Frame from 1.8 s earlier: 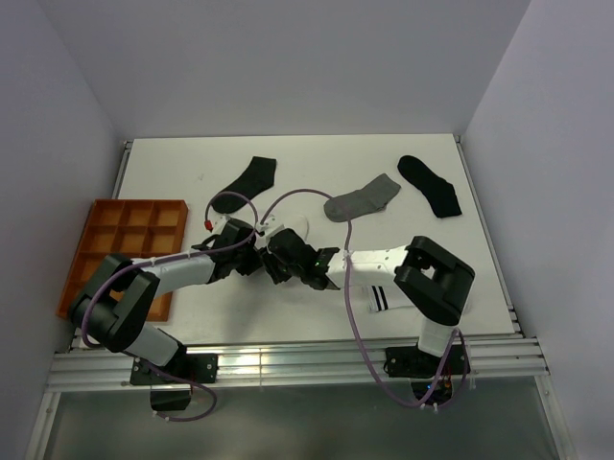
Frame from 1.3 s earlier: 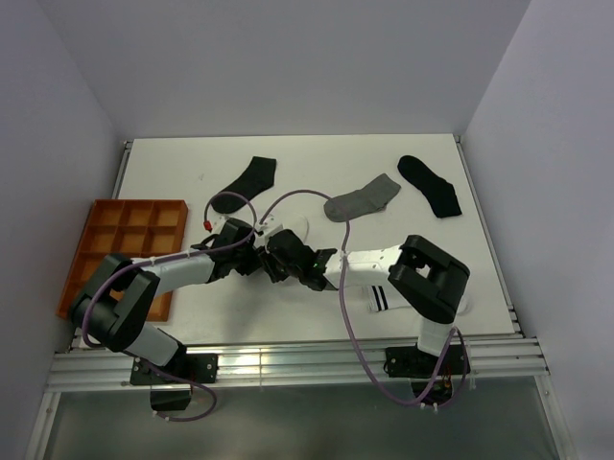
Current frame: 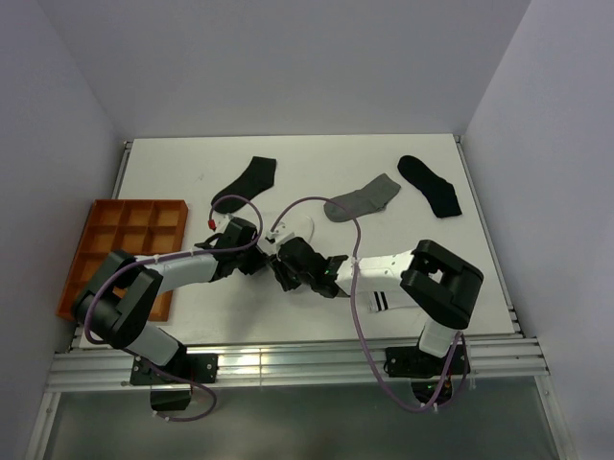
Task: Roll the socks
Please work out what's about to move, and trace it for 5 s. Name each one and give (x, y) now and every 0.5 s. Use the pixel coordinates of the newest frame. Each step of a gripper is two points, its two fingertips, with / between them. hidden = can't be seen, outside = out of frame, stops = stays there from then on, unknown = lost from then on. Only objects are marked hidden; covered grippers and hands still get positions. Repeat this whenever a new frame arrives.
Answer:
robot's left gripper: (265, 264)/(269, 260) (265, 264)/(269, 260) (263, 263)/(267, 259) (247, 265)/(260, 252) (237, 276)/(251, 260) (246, 270)/(255, 259) (257, 261)/(259, 259) (259, 259)/(260, 258) (259, 259)/(261, 258) (261, 258)/(262, 257) (254, 262)/(266, 253)
robot's right gripper: (277, 277)/(286, 271) (278, 277)/(286, 270) (277, 273)/(280, 271) (269, 276)/(269, 276) (268, 277)/(268, 277) (269, 279)/(269, 279) (270, 275)/(272, 275) (264, 265)/(275, 257) (261, 277)/(272, 266) (267, 282)/(273, 276) (269, 281)/(269, 281)

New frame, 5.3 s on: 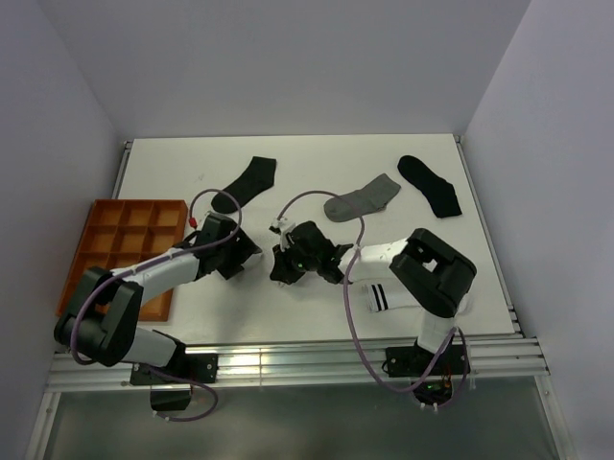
robot's left gripper: (242, 268)/(260, 251) (252, 271)/(265, 256) (260, 271)/(270, 259) (266, 266)/(268, 263) (270, 262)/(272, 260) (271, 261)/(273, 260) (271, 260)/(273, 259) (255, 264)/(267, 253) (239, 272)/(253, 257) (246, 274)/(256, 262) (257, 269)/(260, 265)
robot's right gripper: (272, 277)/(272, 277) (274, 277)/(274, 277) (278, 274)/(278, 274) (278, 270)/(282, 271) (268, 267)/(278, 259) (275, 273)/(284, 265) (278, 267)/(282, 264) (273, 268)/(273, 268) (267, 275)/(267, 275) stops

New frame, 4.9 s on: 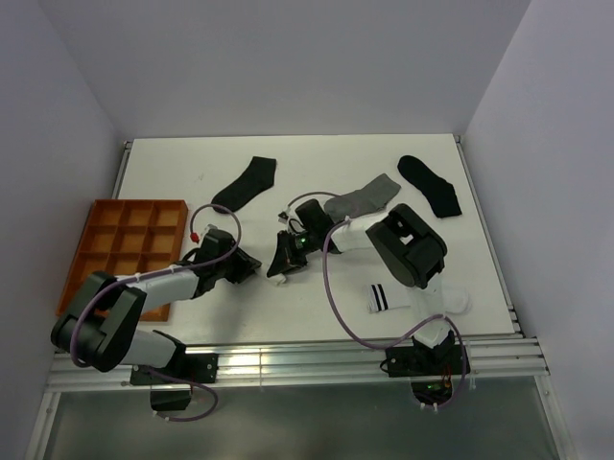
robot's left gripper: (255, 270)/(260, 265) (259, 267)/(263, 263) (260, 267)/(264, 263) (260, 267)/(264, 263) (256, 267)/(266, 259) (241, 278)/(256, 263) (248, 273)/(260, 260) (259, 265)/(263, 260) stops
robot's right gripper: (270, 276)/(271, 277) (274, 269)/(285, 265) (267, 276)/(277, 267) (270, 280)/(279, 271) (272, 273)/(273, 273) (269, 273)/(270, 273) (267, 274)/(268, 274) (267, 272)/(273, 272) (270, 264)/(281, 258) (271, 275)/(281, 267) (272, 273)/(278, 268)

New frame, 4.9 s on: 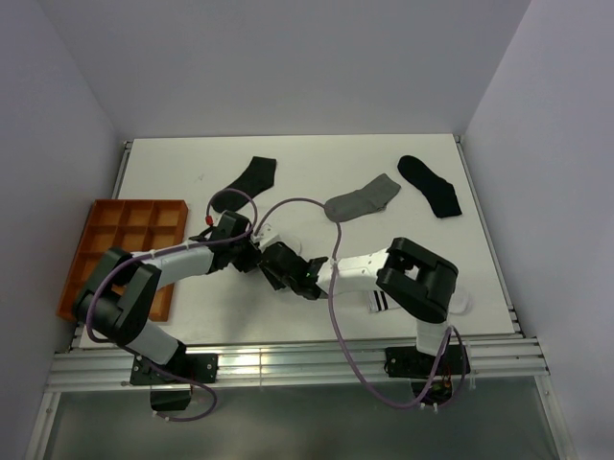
robot's left gripper: (261, 264)/(266, 260) (259, 264)/(270, 254) (250, 274)/(265, 259) (242, 276)/(254, 261) (253, 267)/(259, 259) (261, 261)/(266, 256) (263, 260)/(268, 256) (263, 260)/(268, 256) (260, 261)/(272, 252) (251, 266)/(265, 254) (244, 274)/(259, 260)
robot's right gripper: (271, 274)/(279, 267) (272, 270)/(272, 270) (267, 273)/(267, 273) (267, 276)/(268, 276) (269, 275)/(269, 275) (273, 267)/(281, 267) (267, 267)/(278, 261) (270, 274)/(279, 266) (273, 268)/(273, 268) (274, 266)/(274, 266) (275, 271)/(275, 271)

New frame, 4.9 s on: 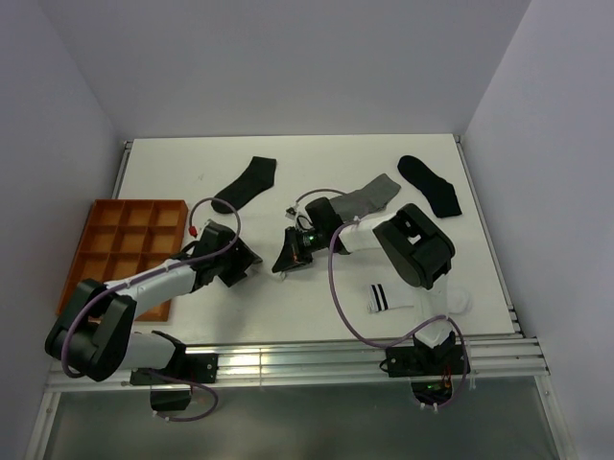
robot's left gripper: (245, 274)/(259, 259) (246, 274)/(259, 260) (247, 275)/(259, 261) (255, 270)/(265, 258) (264, 262)/(273, 252) (266, 261)/(276, 254) (266, 262)/(276, 255) (261, 265)/(270, 256) (250, 269)/(262, 255) (236, 279)/(250, 261) (244, 277)/(256, 261)
robot's right gripper: (275, 270)/(275, 270) (274, 272)/(274, 272) (274, 272)/(274, 272) (274, 272)/(274, 272) (274, 265)/(283, 266) (271, 260)/(282, 254) (270, 269)/(279, 262) (268, 270)/(276, 264) (264, 269)/(264, 269) (267, 268)/(267, 267) (268, 271)/(269, 271)

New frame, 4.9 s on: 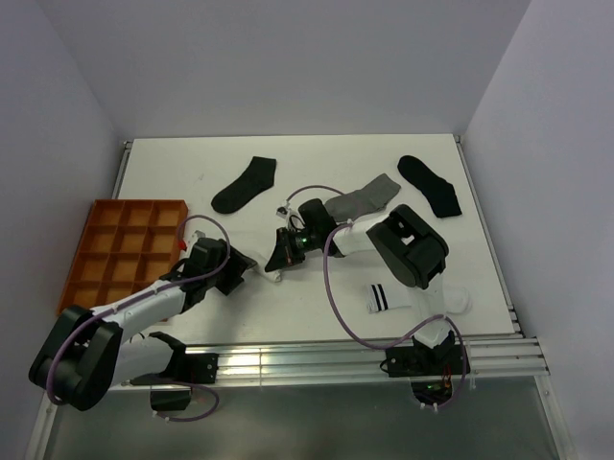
plain white sock: (267, 264) (270, 265) (272, 266) (271, 267) (269, 268) (266, 267) (262, 266) (256, 271) (260, 277) (263, 281) (266, 280)
robot's left gripper: (242, 278)/(254, 262) (256, 268)/(264, 257) (259, 267)/(265, 261) (258, 267)/(265, 261) (258, 267)/(265, 262) (258, 267)/(265, 260) (246, 268)/(261, 254) (232, 278)/(246, 262) (229, 284)/(242, 266) (245, 283)/(257, 267) (250, 279)/(260, 265)
robot's right gripper: (268, 271)/(269, 271) (269, 271)/(270, 271) (275, 270)/(283, 267) (272, 273)/(281, 265) (264, 276)/(273, 268) (269, 271)/(272, 269) (268, 266)/(268, 266) (259, 273)/(259, 273) (263, 280)/(263, 280) stops

